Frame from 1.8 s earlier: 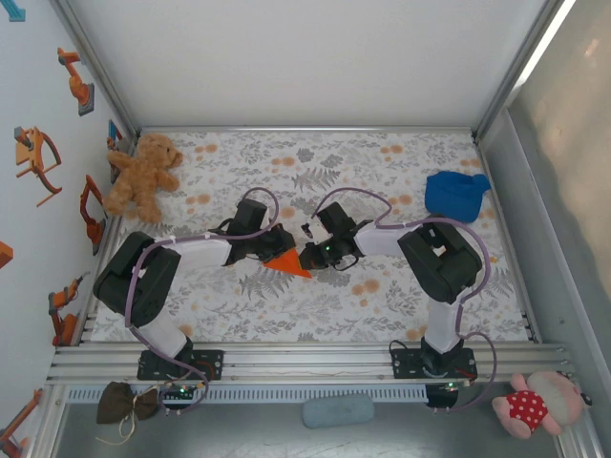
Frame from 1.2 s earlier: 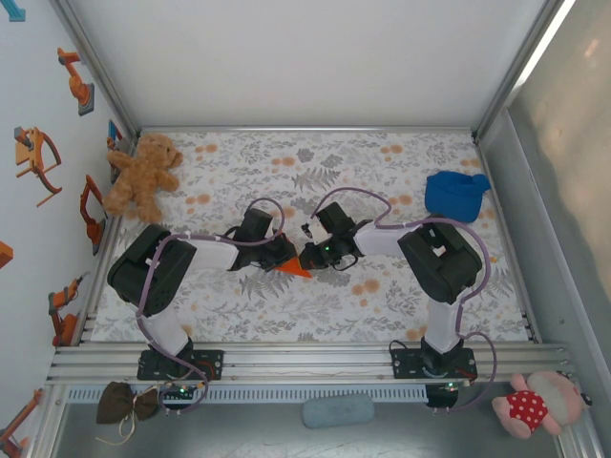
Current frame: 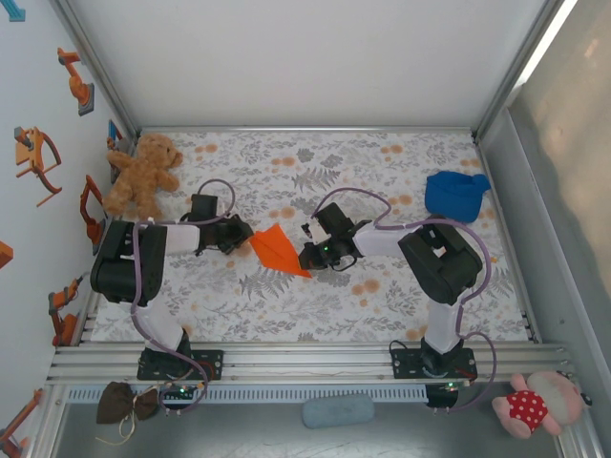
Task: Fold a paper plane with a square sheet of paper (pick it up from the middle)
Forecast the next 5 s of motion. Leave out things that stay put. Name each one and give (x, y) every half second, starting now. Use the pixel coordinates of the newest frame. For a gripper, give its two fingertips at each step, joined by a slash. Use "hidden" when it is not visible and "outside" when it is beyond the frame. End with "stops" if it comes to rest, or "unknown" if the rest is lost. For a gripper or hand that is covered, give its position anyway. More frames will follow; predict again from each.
orange folded paper: (278, 250) (281, 248) (281, 248) (280, 244) (279, 226) (277, 207) (274, 201) (276, 198) (278, 194) (262, 193) (241, 219)
robot's left gripper: (252, 235)/(253, 234) (238, 221)/(243, 217) (229, 243)/(244, 230) (231, 250)/(247, 235) (239, 246)/(254, 233) (256, 227)/(267, 217) (279, 212)/(284, 207) (282, 210)/(284, 208) (281, 207)/(282, 207) (267, 206)/(268, 206) (258, 224)/(259, 224)
robot's right gripper: (301, 267)/(301, 267) (303, 262)/(304, 262) (291, 240)/(301, 238) (290, 243)/(295, 242) (286, 239)/(287, 239) (287, 198)/(288, 198) (284, 194)/(284, 194) (287, 191)/(287, 191) (298, 188)/(302, 192) (324, 191)/(331, 194) (350, 197)/(359, 200)

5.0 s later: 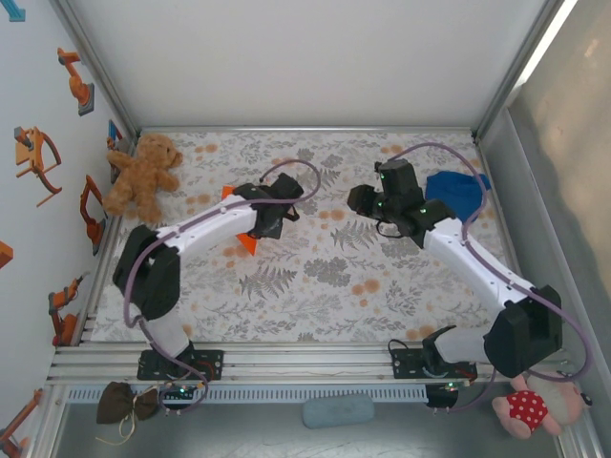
orange folded paper: (241, 219) (255, 224) (268, 230) (270, 233) (272, 233) (275, 233) (282, 234) (294, 237) stops
robot's left gripper: (258, 224)/(259, 224) (266, 239)/(267, 240) (266, 242)/(271, 246) (286, 249)/(298, 254) (264, 243)/(283, 241) (255, 240)/(273, 234) (264, 242)/(276, 237) (277, 247)/(281, 245) stops
robot's right gripper: (351, 197)/(359, 200) (392, 208)/(400, 213) (393, 210)/(401, 215) (392, 211)/(401, 216) (382, 209)/(395, 218) (377, 212)/(389, 220) (358, 222)/(368, 230) (314, 244)/(322, 249) (306, 247)/(311, 251) stops

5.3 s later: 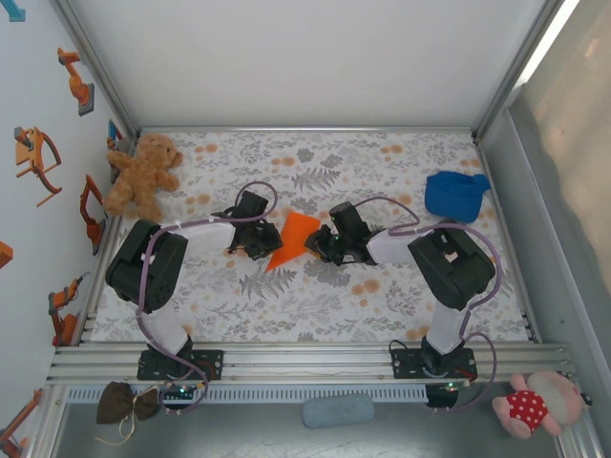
orange folded paper: (294, 238) (294, 237) (293, 236) (295, 234) (297, 235) (300, 236) (302, 238) (306, 240) stops
robot's left gripper: (278, 249)/(281, 247) (278, 250)/(281, 248) (274, 245)/(284, 242) (275, 246)/(291, 249) (280, 239)/(295, 248) (288, 246)/(298, 253) (293, 249)/(297, 253) (299, 256)/(302, 258) (302, 258)/(305, 259) stops
robot's right gripper: (305, 246)/(309, 250) (302, 245)/(304, 247) (303, 241)/(303, 241) (304, 239)/(304, 239) (302, 236)/(302, 236) (303, 236)/(303, 236) (303, 236)/(305, 239) (325, 227)/(330, 233) (333, 224)/(340, 231) (334, 235)/(345, 241) (320, 244)/(333, 249)

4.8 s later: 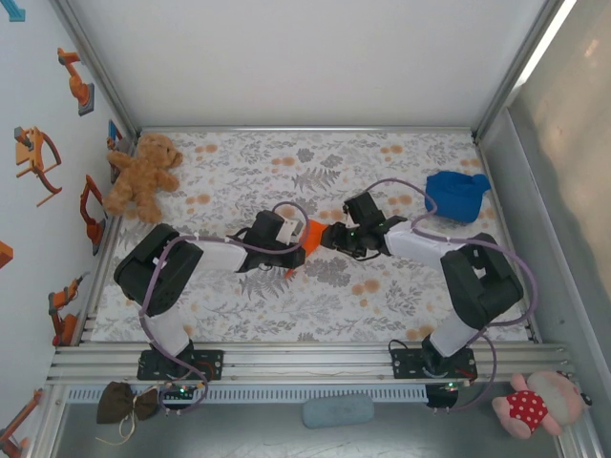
robot's left gripper: (305, 258)/(306, 258) (305, 259)/(306, 259) (306, 255)/(306, 255) (307, 256)/(308, 255) (301, 258)/(306, 257) (292, 260)/(300, 258) (293, 266)/(299, 265) stops
robot's right gripper: (323, 242)/(336, 247) (314, 241)/(328, 245) (312, 241)/(327, 244) (311, 241)/(326, 243) (311, 242)/(327, 244) (311, 242)/(327, 244) (311, 242)/(326, 244) (309, 242)/(326, 244) (310, 243)/(327, 244) (313, 241)/(330, 242) (303, 242)/(306, 243)

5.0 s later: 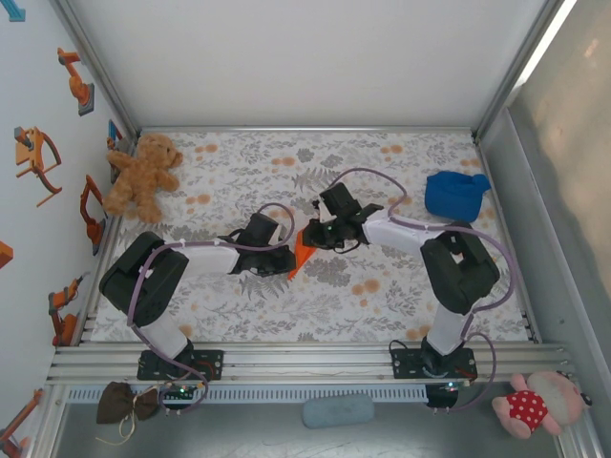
robot's left gripper: (293, 267)/(296, 266) (293, 267)/(295, 266) (293, 267)/(295, 266) (292, 267)/(296, 266) (297, 260)/(299, 259) (305, 260)/(305, 260) (304, 263)/(305, 263) (300, 270)/(301, 270) (286, 288)/(287, 288) (300, 256)/(301, 255) (297, 262)/(298, 262)

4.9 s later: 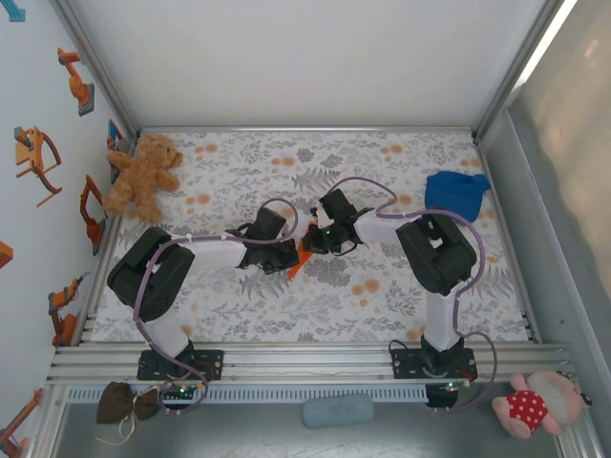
robot's left gripper: (297, 262)/(298, 262) (297, 262)/(298, 262) (298, 262)/(298, 262) (306, 253)/(307, 252) (307, 253)/(307, 253) (306, 253)/(307, 253) (307, 254)/(307, 253) (279, 237)/(295, 231) (224, 257)/(254, 247) (219, 263)/(249, 253) (220, 266)/(250, 257)
robot's right gripper: (303, 249)/(303, 249) (311, 240)/(311, 240) (315, 240)/(315, 241) (315, 240)/(315, 240) (312, 241)/(312, 241) (319, 240)/(319, 240) (344, 222)/(345, 222) (343, 222)/(349, 224) (296, 235)/(317, 237) (301, 240)/(321, 241) (300, 241)/(320, 242)

